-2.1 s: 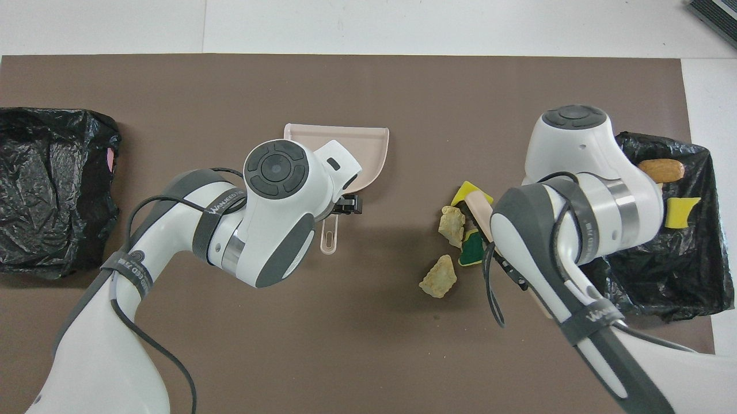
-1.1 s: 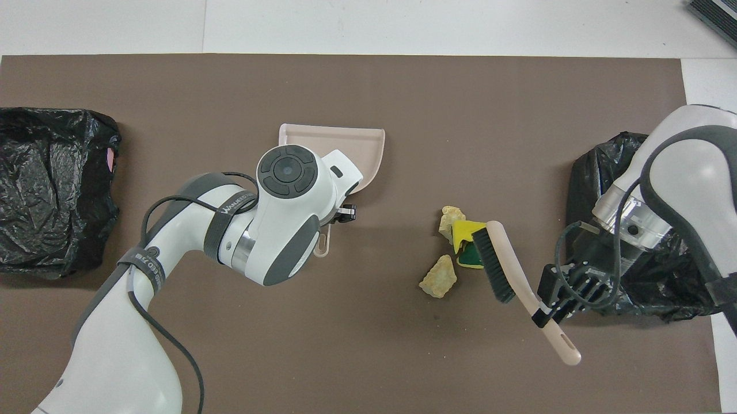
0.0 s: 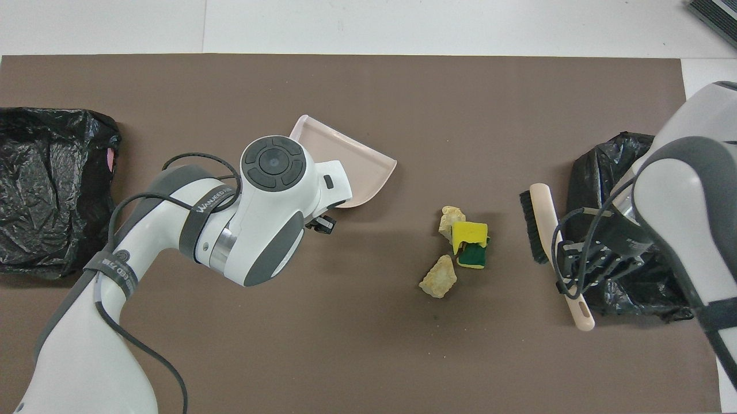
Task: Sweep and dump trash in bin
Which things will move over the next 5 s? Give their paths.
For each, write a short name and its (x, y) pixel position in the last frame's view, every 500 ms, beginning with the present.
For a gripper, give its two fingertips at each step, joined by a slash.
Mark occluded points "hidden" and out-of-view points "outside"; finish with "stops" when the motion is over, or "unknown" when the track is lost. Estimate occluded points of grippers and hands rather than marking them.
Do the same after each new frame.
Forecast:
beige dustpan: (336, 176) (337, 182) (333, 184) (324, 205) (325, 214) (329, 250) (326, 257) (322, 260) (319, 260) stops
beige hand brush: (556, 254) (540, 284) (540, 292) (527, 305) (522, 310) (497, 300) (456, 311) (417, 325) (397, 318) (460, 283) (502, 246)
yellow-green sponge piece: (470, 235) (470, 235) (470, 235) (470, 235) (470, 235) (460, 238) (435, 230) (424, 219) stops
yellow-green sponge piece: (472, 252) (472, 252) (472, 252) (472, 252) (472, 252) (464, 253) (423, 265) (383, 278) (357, 287) (348, 288) (347, 287)
tan bread piece: (438, 277) (438, 277) (438, 277) (438, 277) (438, 277) (438, 277) (414, 297) (390, 315) (369, 320) (362, 328) (367, 340)
robot's left gripper: (310, 223)/(296, 216) (306, 226)/(294, 218) (289, 224)/(279, 214) (270, 228)/(265, 214) (274, 247)/(272, 232) (273, 261)/(273, 246) (270, 264)/(270, 249) (264, 278)/(261, 264) (260, 280)/(257, 265) stops
robot's right gripper: (573, 290)/(560, 288) (557, 314)/(544, 316) (557, 326)/(544, 327) (540, 339)/(527, 338) (520, 348)/(507, 346) (506, 332)/(493, 331) (472, 342)/(460, 345) (431, 361)/(419, 363) (397, 356)/(384, 357) (480, 327)/(465, 328) (523, 258)/(510, 263)

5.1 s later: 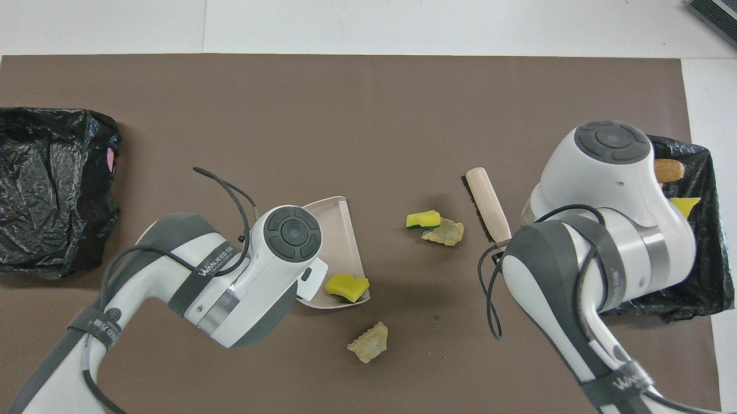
beige dustpan: (316, 259) (317, 259) (318, 259) (315, 256) (299, 257) (269, 276) (259, 305) (267, 320) (266, 322) stops
beige hand brush: (507, 239) (450, 277) (401, 305) (390, 308) (412, 311) (393, 352) (385, 361) (362, 359) (342, 350) (333, 344) (343, 352)
yellow-green sponge piece: (424, 219) (394, 236) (361, 250) (335, 255) (320, 259) (291, 279) (280, 304) (289, 316) (288, 319) (285, 323) (284, 325)
yellow-green sponge piece: (347, 287) (347, 286) (338, 280) (318, 271) (296, 272) (263, 294) (256, 319) (266, 330) (264, 333) (261, 336) (259, 338)
tan bread piece: (443, 232) (407, 261) (367, 281) (337, 286) (324, 291) (293, 313) (287, 336) (297, 347) (292, 351) (287, 355) (285, 358)
tan bread piece: (368, 343) (366, 338) (363, 337) (363, 338) (364, 336) (364, 335) (364, 335) (360, 339) (333, 343) (320, 346) (323, 346)
robot's left gripper: (256, 279)/(252, 264) (259, 280)/(255, 265) (262, 281)/(258, 267) (256, 276)/(252, 262) (235, 264)/(233, 249) (199, 297)/(197, 282) (198, 340)/(194, 325) (207, 350)/(202, 335) (206, 349)/(202, 334) (200, 348)/(197, 333) (197, 347)/(195, 331)
robot's right gripper: (516, 257)/(505, 262) (468, 308)/(457, 312) (401, 346)/(389, 348) (393, 333)/(380, 332) (423, 363)/(408, 359) (388, 392)/(375, 385) (363, 395)/(352, 387) (356, 392)/(345, 386) (346, 389)/(333, 387) (328, 382)/(314, 380) (382, 395)/(368, 395)

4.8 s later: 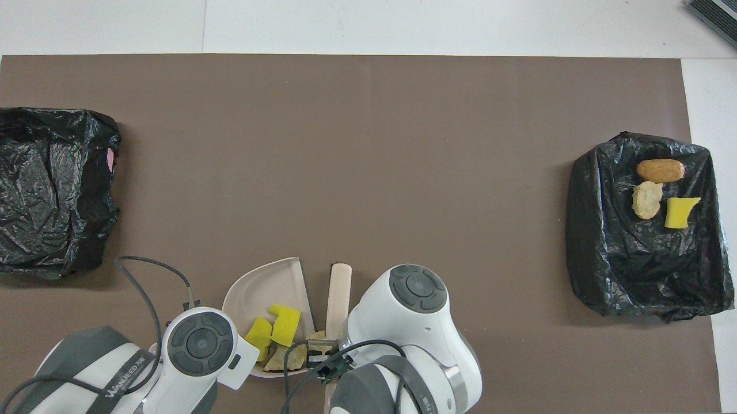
beige dustpan: (263, 325) (264, 327) (266, 328) (265, 327) (260, 319) (256, 294) (218, 249) (65, 183) (8, 173) (0, 173) hidden
beige hand brush: (334, 343) (355, 366) (339, 378) (323, 378) (340, 370) (381, 348) (398, 348) (386, 362) stops
yellow-green sponge piece: (284, 324) (284, 327) (280, 326) (272, 319) (269, 308) (267, 285) (232, 238) (79, 176) (10, 166) hidden hidden
yellow-green sponge piece: (259, 337) (259, 339) (257, 337) (251, 332) (247, 323) (245, 301) (209, 255) (56, 196) hidden hidden hidden
tan bread piece: (286, 356) (285, 360) (279, 362) (271, 358) (264, 348) (263, 326) (227, 284) (80, 228) (11, 218) hidden hidden
tan bread piece: (320, 346) (326, 345) (313, 346) (298, 343) (295, 334) (295, 311) (260, 269) (111, 208) (37, 197) (3, 198) (46, 208)
robot's left gripper: (197, 347)/(195, 331) (198, 347)/(196, 331) (199, 345)/(197, 329) (196, 339)/(197, 323) (192, 319)/(194, 303) (177, 280)/(179, 264) (85, 226)/(84, 209) outside outside outside outside
robot's right gripper: (365, 379)/(352, 379) (381, 413)/(367, 413) outside/(333, 413) outside (359, 404)/(345, 405) (403, 380)/(389, 380) (408, 398)/(394, 398) (392, 404)/(379, 404) (390, 402)/(377, 401) (392, 399)/(372, 399) (410, 351)/(364, 351)

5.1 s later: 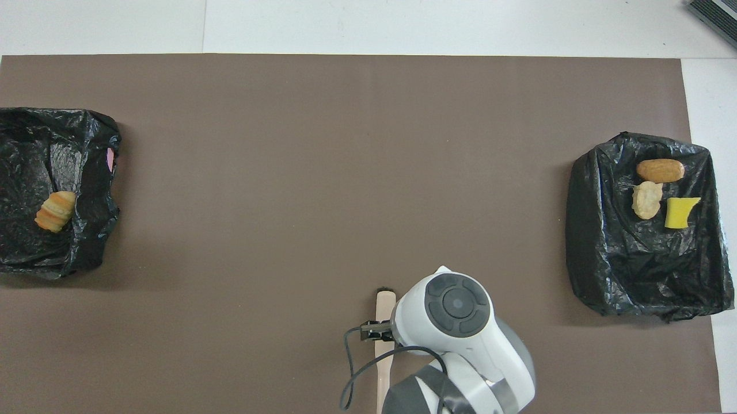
beige dustpan: hidden hidden hidden hidden (104, 187) (126, 189) (225, 183) (293, 178) (350, 161) (375, 162) (377, 162)
tan bread piece: hidden hidden (35, 235) (45, 246) (46, 247) (46, 247) hidden hidden (46, 247) stops
robot's left gripper: outside outside outside outside outside (101, 220)/(91, 205) (243, 230)/(228, 223) (324, 217)/(309, 215) (382, 205)/(367, 205) (386, 206)/(367, 207) (393, 197)/(350, 197)
robot's right gripper: (423, 331)/(377, 334) (509, 236)/(462, 238) (591, 204)/(539, 203) (712, 204)/(645, 201) outside/(678, 205) outside/(675, 222) stops

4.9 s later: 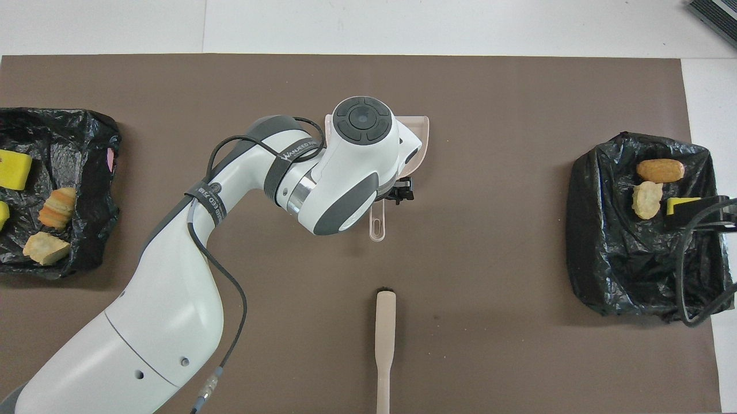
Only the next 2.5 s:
robot's left gripper: (394, 198)/(351, 198) (341, 192)/(293, 188) (248, 199)/(194, 192) (136, 204)/(72, 193) (79, 212)/(9, 201) (78, 213)/(7, 201)

